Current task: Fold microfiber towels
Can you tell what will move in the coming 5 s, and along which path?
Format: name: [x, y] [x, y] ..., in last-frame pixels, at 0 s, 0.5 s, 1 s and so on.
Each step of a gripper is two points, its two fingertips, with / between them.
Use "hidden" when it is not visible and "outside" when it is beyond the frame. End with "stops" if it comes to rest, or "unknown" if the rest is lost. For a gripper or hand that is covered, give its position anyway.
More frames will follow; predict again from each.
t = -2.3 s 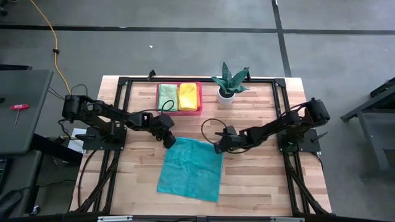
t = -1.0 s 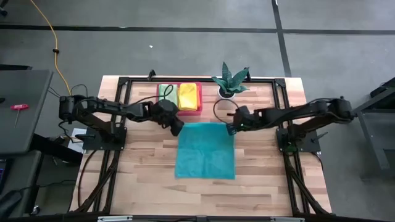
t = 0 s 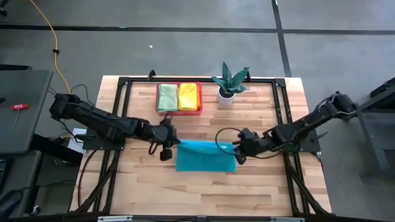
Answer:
teal microfiber towel: [206, 156] [206, 157] [206, 157] [206, 158] [206, 158] [206, 158] [206, 158] [206, 158] [213, 156] [227, 152] [231, 150]
robot's left gripper: [180, 141]/[180, 141] [179, 153]/[179, 153] [180, 161]/[180, 161] [180, 164]/[180, 164] [181, 170]/[181, 172] [180, 163]/[179, 167] [178, 146]/[178, 149] [175, 146]/[175, 148] stops
robot's right gripper: [234, 149]/[234, 149] [233, 158]/[233, 158] [234, 162]/[234, 162] [234, 161]/[234, 161] [235, 170]/[237, 167] [236, 164]/[240, 158] [234, 156]/[240, 155] [229, 158]/[236, 157] [237, 154]/[238, 154] [256, 147]/[256, 147] [253, 148]/[253, 148]

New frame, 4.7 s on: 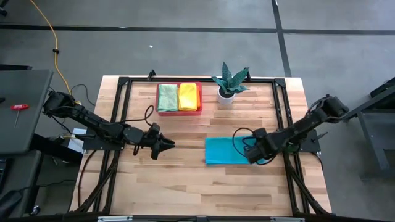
teal microfiber towel: [233, 150] [229, 150] [225, 150] [221, 150] [219, 151] [217, 152] [217, 152] [217, 152] [217, 152] [226, 152] [243, 150]
robot's right gripper: [260, 147]/[260, 147] [244, 149]/[244, 149] [227, 150]/[227, 150] [219, 147]/[219, 147] [218, 149]/[218, 149] [211, 150]/[215, 149] [229, 146]/[236, 144] [230, 150]/[236, 149] [225, 151]/[230, 151] [237, 151]/[237, 151] [257, 147]/[257, 147]

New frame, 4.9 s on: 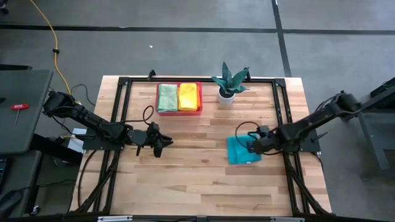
teal microfiber towel: [244, 149] [241, 151] [235, 154] [233, 154] [232, 154] [229, 155] [226, 155] stops
robot's left gripper: [172, 140]/[173, 143] [174, 140]/[175, 142] [206, 148]/[206, 148] [220, 155]/[220, 155] [219, 153]/[219, 153] [218, 156]/[218, 156] [218, 156]/[218, 156] [218, 156]/[218, 156] [218, 156]/[218, 156] [218, 156]/[218, 156] [216, 152]/[216, 152]
robot's right gripper: [256, 148]/[256, 148] [252, 150]/[252, 150] [246, 154]/[246, 154] [245, 154]/[245, 154] [243, 155]/[243, 155] [239, 154]/[239, 154] [227, 154]/[227, 154] [225, 155]/[225, 155] [220, 153]/[225, 153] [221, 154]/[226, 154] [224, 145]/[228, 143]

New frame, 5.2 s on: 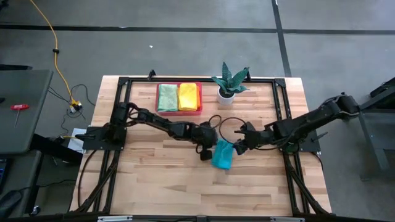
teal microfiber towel: [223, 154] [222, 154] [223, 153] [223, 153] [223, 152] [223, 152] [223, 152] [224, 152] [222, 149] [219, 142] [210, 129]
robot's left gripper: [216, 145]/[216, 145] [213, 146]/[213, 146] [214, 151]/[214, 151] [208, 142]/[208, 142] [216, 148]/[217, 150] [209, 141]/[216, 146] [210, 147]/[218, 150] [216, 152]/[223, 155] [219, 154]/[219, 154] [218, 145]/[218, 145] [209, 131]/[209, 131]
robot's right gripper: [232, 146]/[236, 144] [231, 149]/[231, 149] [227, 142]/[227, 142] [226, 138]/[226, 138] [243, 128]/[243, 128] [244, 128]/[244, 128] [244, 129]/[244, 129] [243, 128]/[243, 128] stops

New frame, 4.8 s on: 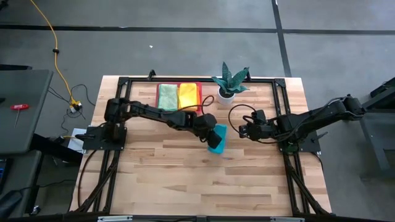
teal microfiber towel: [217, 139] [203, 119] [189, 99] [181, 89] [170, 90] [169, 93] [168, 95] stops
robot's left gripper: [216, 138]/[216, 138] [201, 111]/[201, 111] [177, 86]/[177, 86] [176, 91]/[176, 91] [171, 93]/[171, 93] [167, 95]/[167, 95] [166, 94]/[166, 94] [162, 94]/[162, 94] [160, 91]/[164, 93] [162, 81]/[165, 83] [165, 83]/[165, 83]

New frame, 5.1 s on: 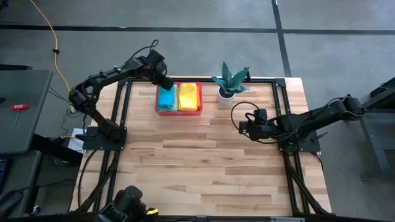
robot's left gripper: [165, 84]/[165, 84] [164, 91]/[164, 91] [164, 80]/[164, 80] [170, 88]/[170, 88] [161, 113]/[161, 113] [156, 116]/[156, 116] [153, 122]/[153, 122] [156, 127]/[156, 127] stops
robot's right gripper: [243, 123]/[243, 123] [243, 123]/[243, 123] [243, 121]/[243, 121] [234, 117]/[234, 117] [225, 119]/[225, 119] [223, 124]/[223, 124] [223, 124]/[223, 124] [223, 125]/[223, 125] [233, 126]/[233, 126] [251, 130]/[251, 130] [249, 134]/[249, 134]

